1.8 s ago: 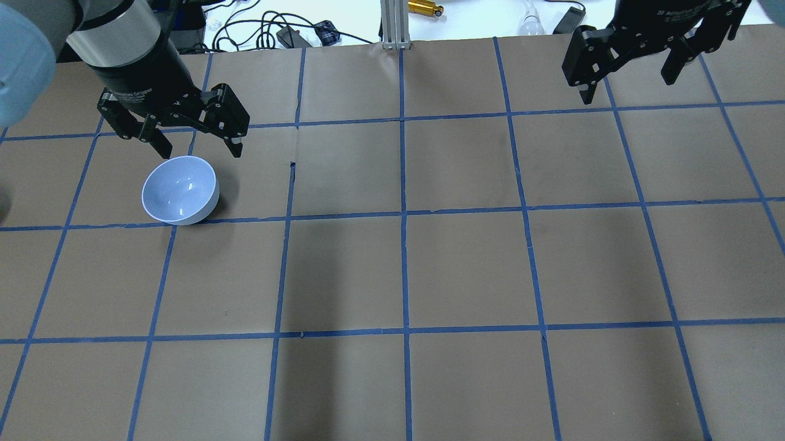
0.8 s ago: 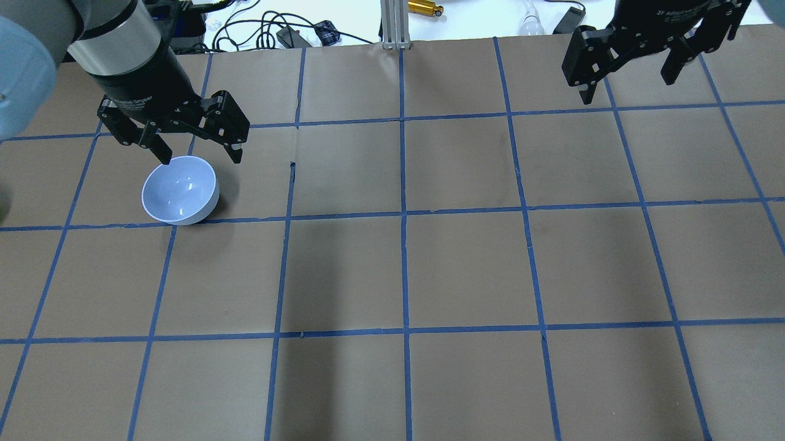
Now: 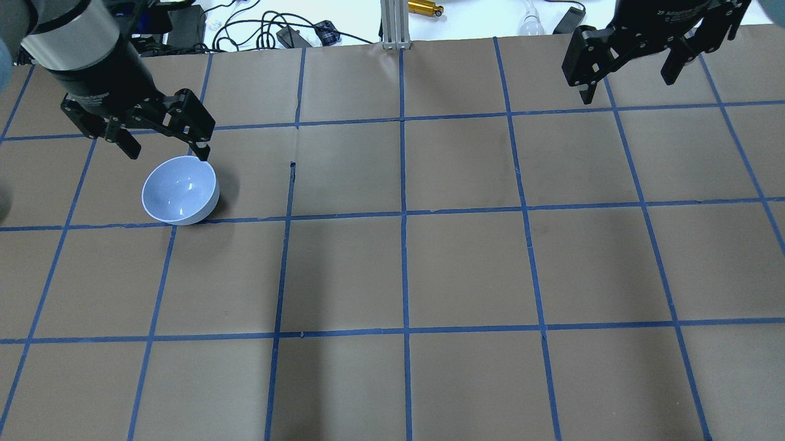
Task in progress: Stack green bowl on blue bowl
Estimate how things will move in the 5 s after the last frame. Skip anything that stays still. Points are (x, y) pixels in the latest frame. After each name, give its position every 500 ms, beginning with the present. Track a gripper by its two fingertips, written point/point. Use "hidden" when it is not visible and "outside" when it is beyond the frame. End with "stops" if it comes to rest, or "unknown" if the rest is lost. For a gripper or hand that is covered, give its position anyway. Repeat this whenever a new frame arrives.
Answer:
robot's left gripper: (140, 155)/(203, 157) (74, 147)/(132, 154) (6, 153)/(55, 167) outside outside outside outside outside outside outside outside

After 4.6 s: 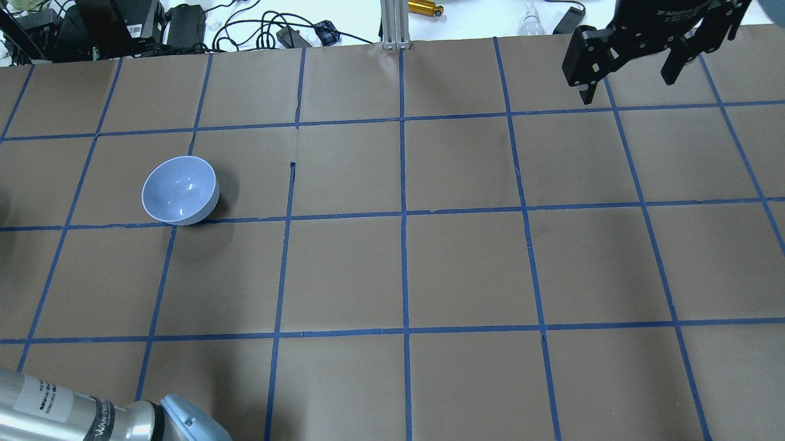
robot's left gripper: outside outside outside outside outside outside outside outside outside outside (67, 155)/(68, 157)

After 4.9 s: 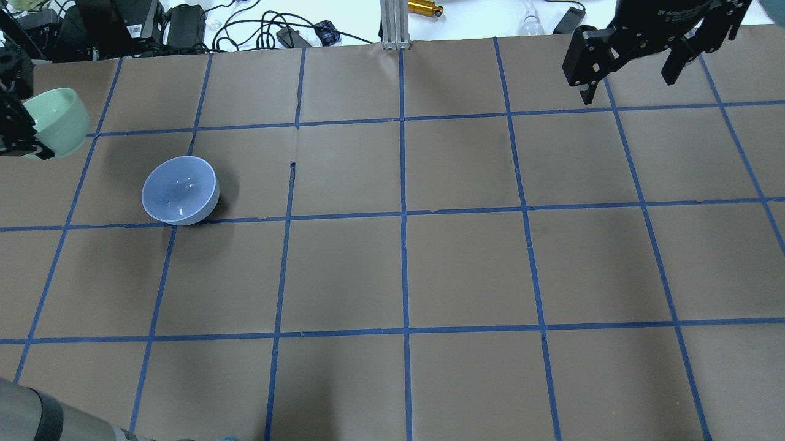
green bowl: (51, 124) (91, 139) (130, 155) (154, 168) (168, 187) stops
robot's left gripper: (50, 157)/(50, 159) (132, 164)/(133, 165) (161, 183)/(162, 185) (170, 198)/(171, 200) (175, 211)/(177, 214) (172, 203)/(180, 221) (155, 167)/(176, 196) (137, 160)/(180, 176) (130, 160)/(187, 162) (161, 163)/(221, 162) (159, 168)/(223, 168)

